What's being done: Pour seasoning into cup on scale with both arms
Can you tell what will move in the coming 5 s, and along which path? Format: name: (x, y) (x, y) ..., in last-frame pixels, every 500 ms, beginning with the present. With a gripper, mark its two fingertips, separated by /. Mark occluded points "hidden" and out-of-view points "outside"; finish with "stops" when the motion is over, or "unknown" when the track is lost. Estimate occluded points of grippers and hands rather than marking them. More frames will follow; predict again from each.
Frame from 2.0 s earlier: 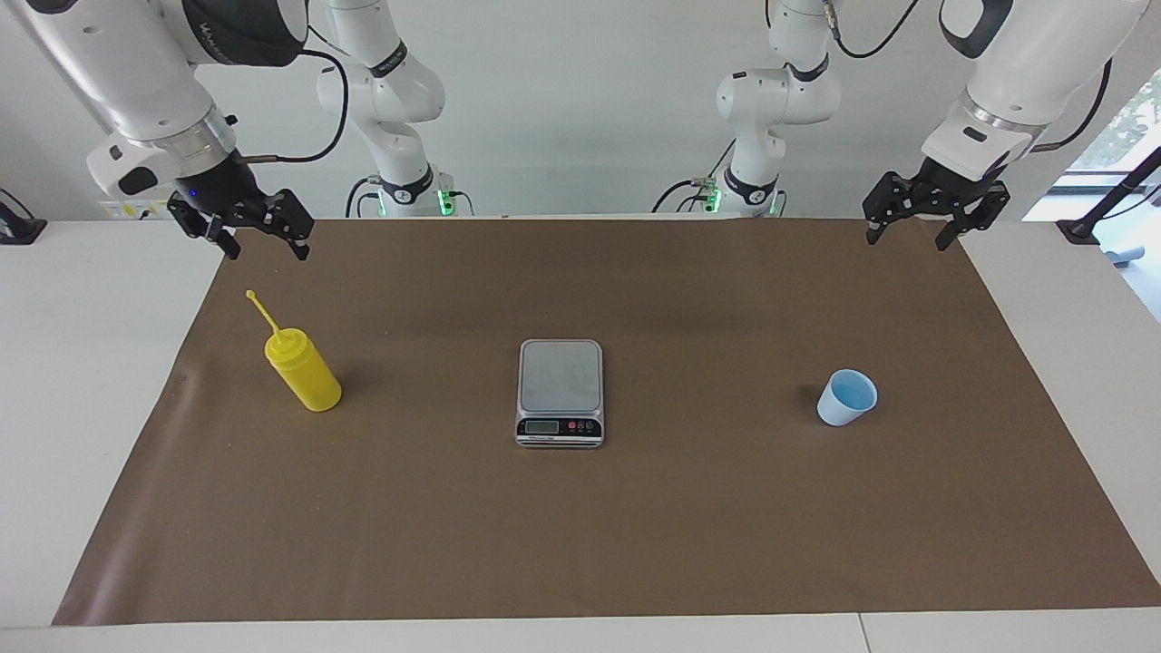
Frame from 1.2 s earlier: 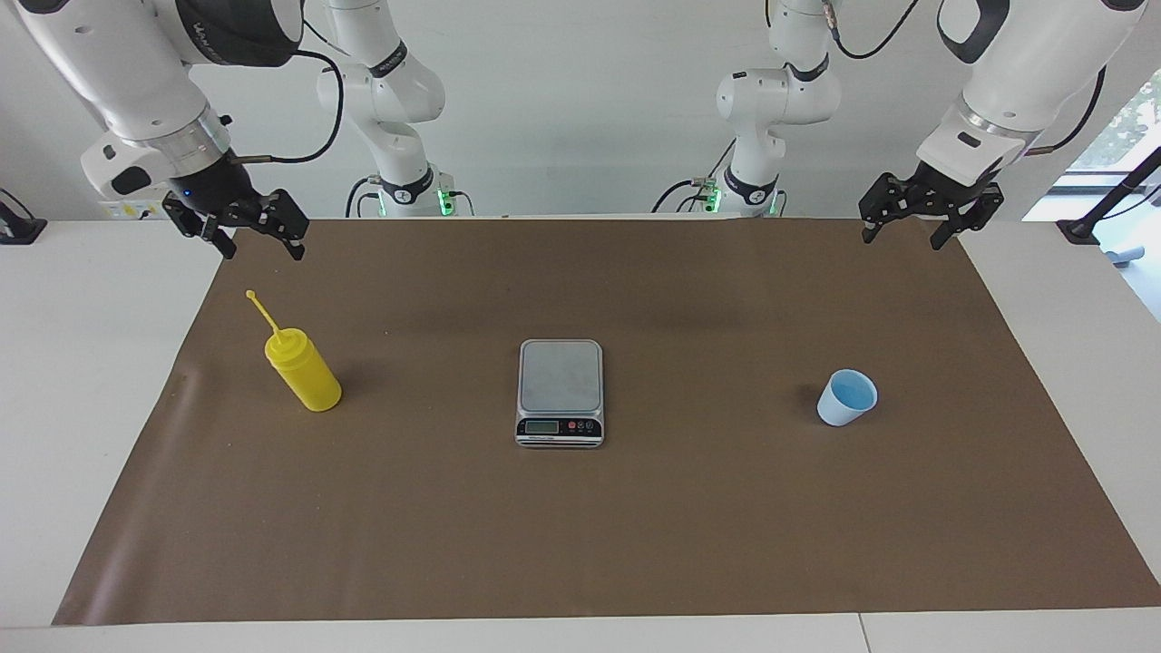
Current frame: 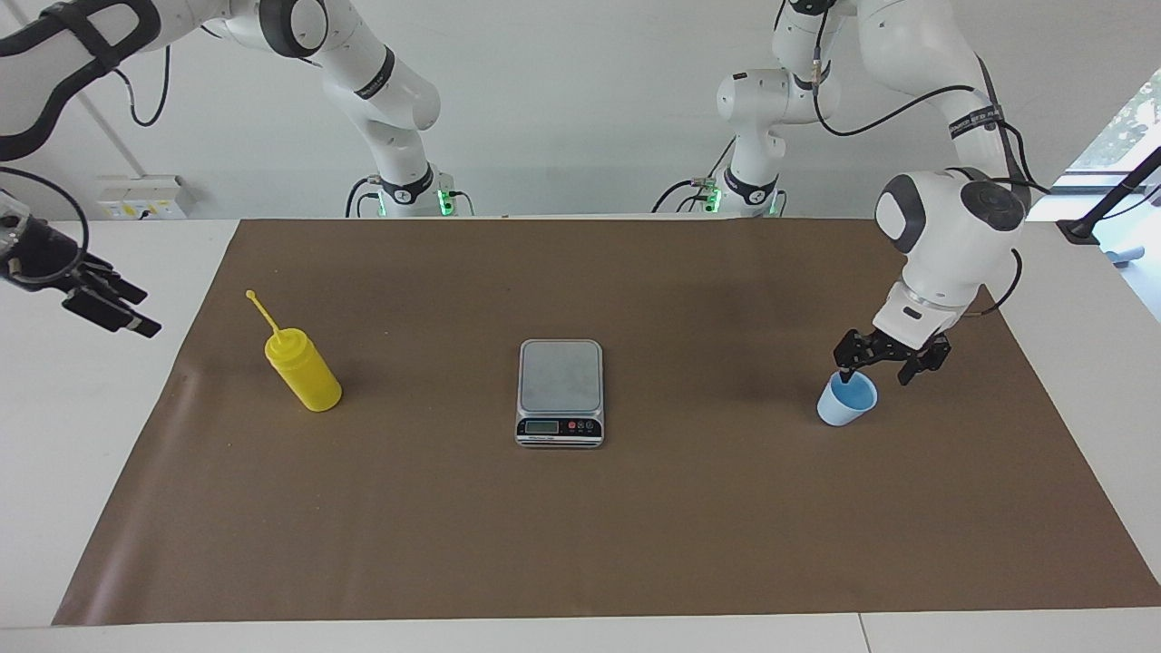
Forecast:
yellow squeeze bottle: (301, 366) (301, 366) (301, 366) (301, 366) (301, 366) (301, 366) (301, 366) (302, 369) (306, 376) (325, 382) (399, 381)
light blue cup: (845, 397) (845, 397) (845, 396) (746, 369) (623, 350) (574, 362) stops
robot's left gripper: (849, 377)/(904, 379) (854, 389)/(893, 389) (867, 397)/(869, 397) (774, 369)/(776, 368) (631, 343)/(633, 343) (586, 361)/(588, 360) (575, 363)/(593, 360) (606, 336)/(656, 324) (722, 333)/(774, 325) (826, 315)/(881, 308) (883, 265)/(943, 261)
robot's right gripper: (140, 298)/(154, 329) (154, 320)/(137, 357) (197, 342)/(175, 384) (240, 353)/(219, 396) (276, 349)/(262, 393) (296, 350)/(283, 393) (311, 363)/(298, 407) (319, 367)/(306, 411) (329, 378)/(320, 408) (349, 385)/(340, 418) (405, 384)/(399, 419)

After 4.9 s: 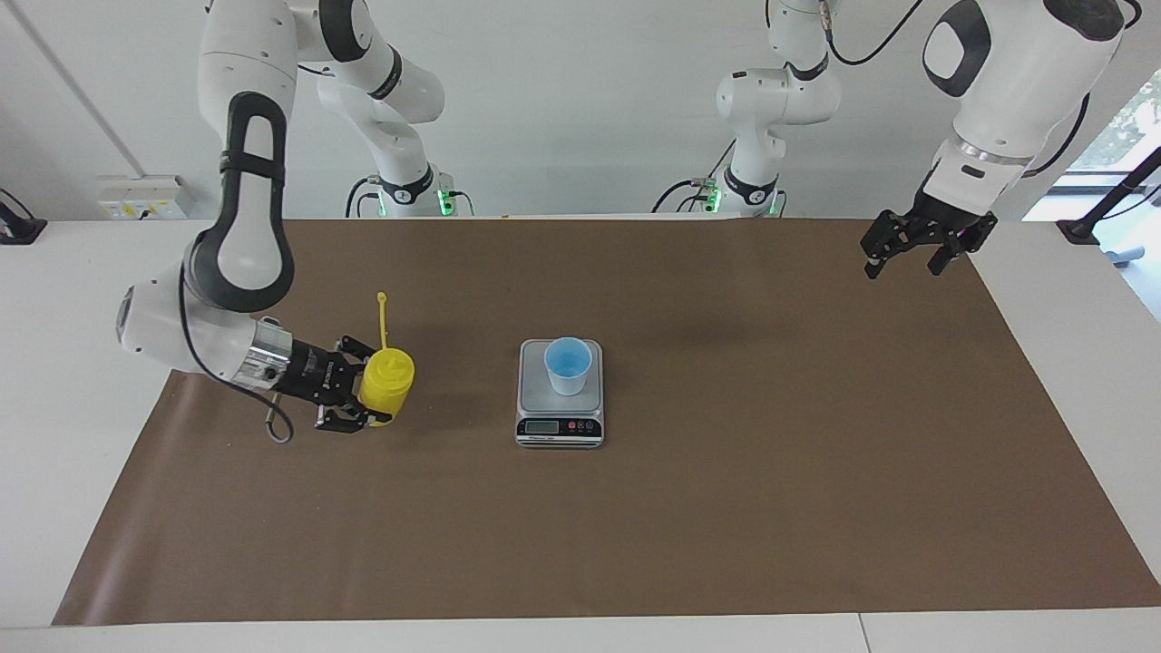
yellow squeeze bottle: (385, 381) (454, 383) (476, 384) (479, 385) (474, 382) (484, 380) (482, 385) (480, 385) (470, 381) (429, 371) (303, 353)
robot's left gripper: (877, 272)/(936, 268) (898, 251)/(959, 250) (895, 250)/(954, 248) (898, 244)/(959, 244) (896, 233)/(958, 234) stops
robot's right gripper: (395, 384)/(388, 419) (445, 387)/(442, 421) (467, 385)/(468, 417) (459, 387)/(468, 417) (433, 387)/(445, 418) (452, 379)/(468, 409) (451, 384)/(464, 416) (450, 382)/(463, 415) (450, 375)/(461, 409) (411, 368)/(408, 405) (299, 354)/(282, 392)

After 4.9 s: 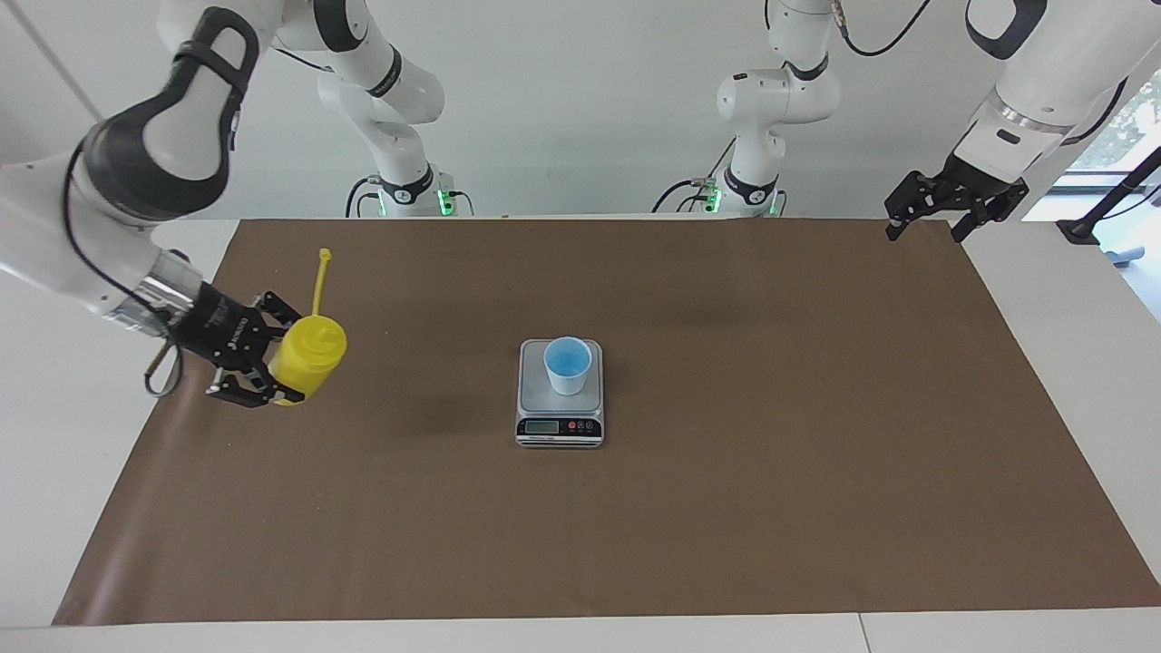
yellow squeeze bottle: (307, 355) (287, 339) (298, 346) (311, 355) stops
robot's right gripper: (317, 358)/(301, 397) (308, 342)/(287, 373) (333, 355)/(314, 383) (342, 363)/(325, 390) (342, 365)/(324, 393) (343, 367)/(325, 394) (330, 354)/(302, 395) (247, 321)/(226, 359) (254, 285)/(251, 324) (242, 271)/(244, 303) (248, 254)/(300, 267)

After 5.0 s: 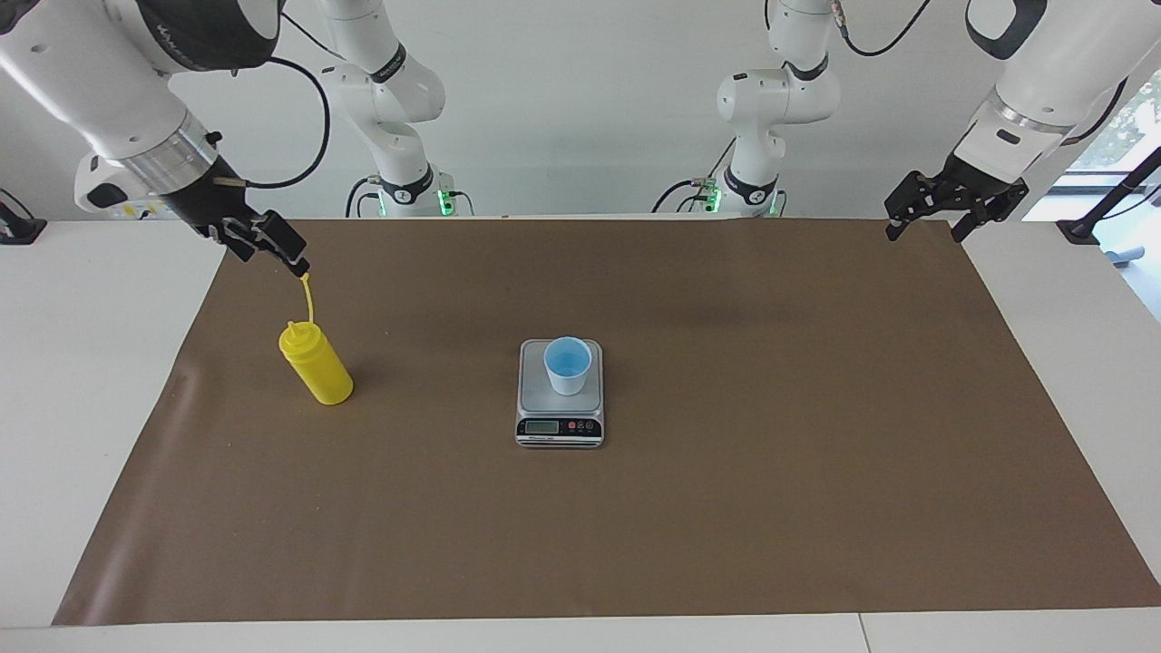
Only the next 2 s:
robot's right gripper: (249, 255)/(300, 269) (239, 240)/(301, 245) (238, 249)/(301, 254) stops

